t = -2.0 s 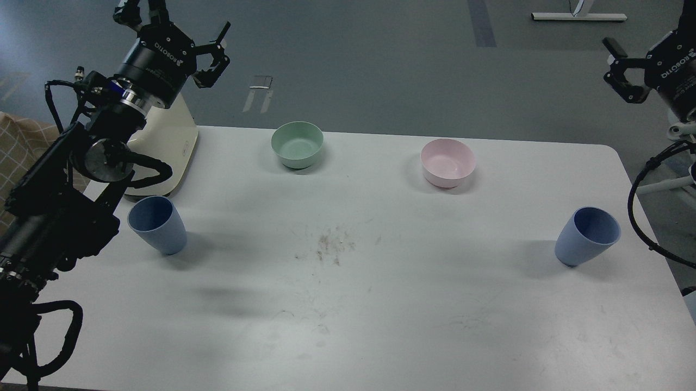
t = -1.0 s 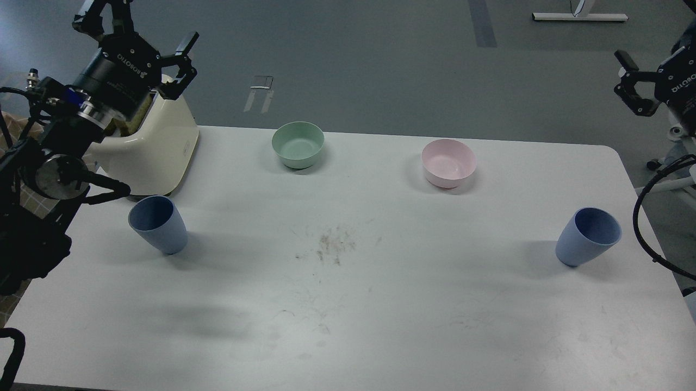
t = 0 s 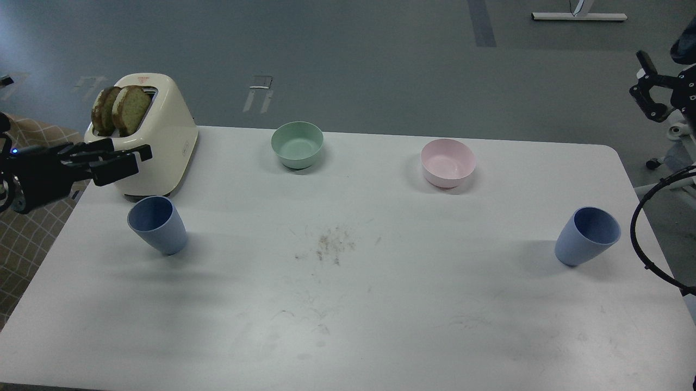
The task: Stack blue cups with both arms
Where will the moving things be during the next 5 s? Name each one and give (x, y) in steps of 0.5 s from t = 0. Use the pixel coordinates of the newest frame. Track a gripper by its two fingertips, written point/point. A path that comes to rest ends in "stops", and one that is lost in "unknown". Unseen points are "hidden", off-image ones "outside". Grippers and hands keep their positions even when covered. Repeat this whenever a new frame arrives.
blue cup: (159, 225) (160, 225) (163, 226) (237, 211) (315, 195) (356, 199) (351, 208) stops
robot's left gripper: (150, 156)/(116, 150) (145, 198)/(119, 194) (143, 210)/(143, 210) (170, 141)/(170, 141) (330, 136)/(330, 136) (352, 178)/(352, 178) (345, 189)/(344, 189) (365, 192)/(345, 173) (323, 8)/(323, 49) outside outside
robot's right gripper: outside/(649, 46) outside/(646, 51) outside/(644, 60) outside/(650, 71) outside/(694, 69) outside outside outside outside outside (622, 138)/(665, 145)

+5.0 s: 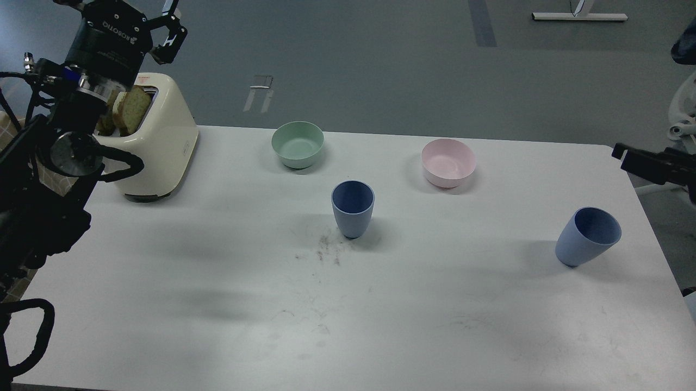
blue cup: (587, 236) (587, 235) (586, 235) (571, 224) (495, 183) (420, 141) (355, 166) (355, 180) (356, 183) (354, 192) (354, 190)
robot's right gripper: (616, 149)/(660, 154) (609, 202)/(650, 204) (602, 219)/(624, 221) (613, 221)/(613, 221) (633, 146)/(633, 146) (474, 98)/(474, 98) (371, 144)/(371, 144) (373, 161)/(373, 161) (366, 165)/(385, 157) (374, 106)/(416, 99) outside

